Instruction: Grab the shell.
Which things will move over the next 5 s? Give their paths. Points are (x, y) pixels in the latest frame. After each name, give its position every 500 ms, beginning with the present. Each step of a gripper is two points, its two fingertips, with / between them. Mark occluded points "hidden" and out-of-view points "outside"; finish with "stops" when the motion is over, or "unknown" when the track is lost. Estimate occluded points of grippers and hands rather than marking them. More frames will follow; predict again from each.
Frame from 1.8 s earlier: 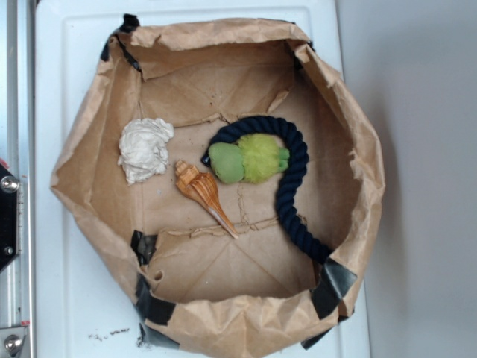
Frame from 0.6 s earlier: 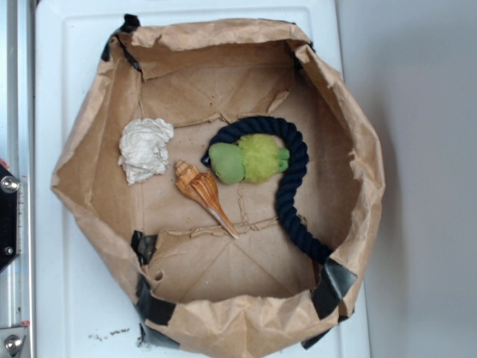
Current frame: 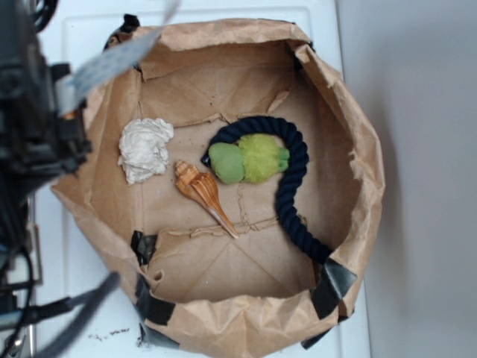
black robot gripper: outside outside (207, 137)/(145, 223) (201, 152)/(138, 227) (157, 135)/(100, 210) (166, 134)/(111, 206) (229, 124)/(172, 192) (269, 134)/(210, 197) (291, 159)/(233, 215) (287, 157)/(231, 211) (269, 155)/(213, 206)

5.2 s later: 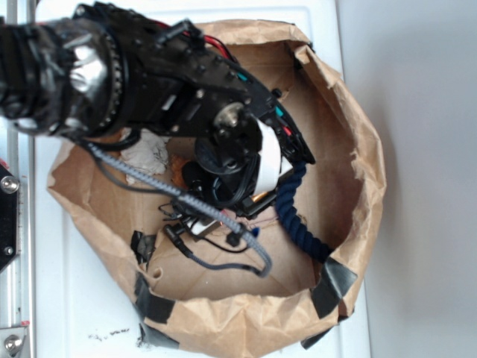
orange spiral seashell: (199, 189) (197, 188) (196, 187) (190, 192) (185, 196) stops
black robot gripper: (265, 164)/(206, 213) (246, 164)/(186, 214) (232, 168)/(170, 216) (221, 174)/(162, 218) (213, 180)/(163, 218) (210, 180)/(173, 208) (229, 156)/(194, 186) (248, 133)/(214, 165) (248, 116)/(201, 167) (237, 122)/(178, 185) (222, 133)/(162, 194)

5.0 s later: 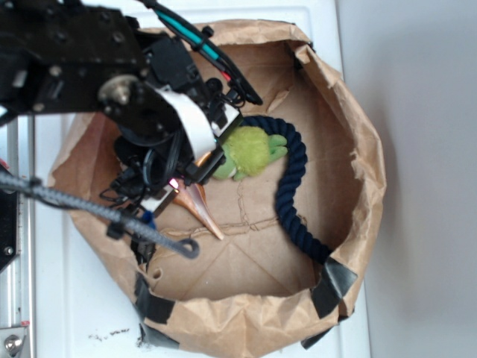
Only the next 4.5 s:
orange spiral seashell: (187, 196) (185, 188) (182, 182) (174, 181) (167, 181) (167, 181) (167, 181) (164, 181) (164, 181) (145, 183)
crumpled white paper: (144, 151) (139, 148) (136, 145) (136, 145) (136, 144) hidden hidden hidden hidden hidden
black robot gripper: (222, 133)/(162, 194) (225, 141)/(171, 198) (225, 142)/(180, 191) (220, 139)/(166, 192) (215, 136)/(151, 194) (203, 144)/(141, 195) (191, 151)/(131, 197) (181, 160)/(143, 189) (178, 163)/(146, 188) (162, 163)/(129, 190)

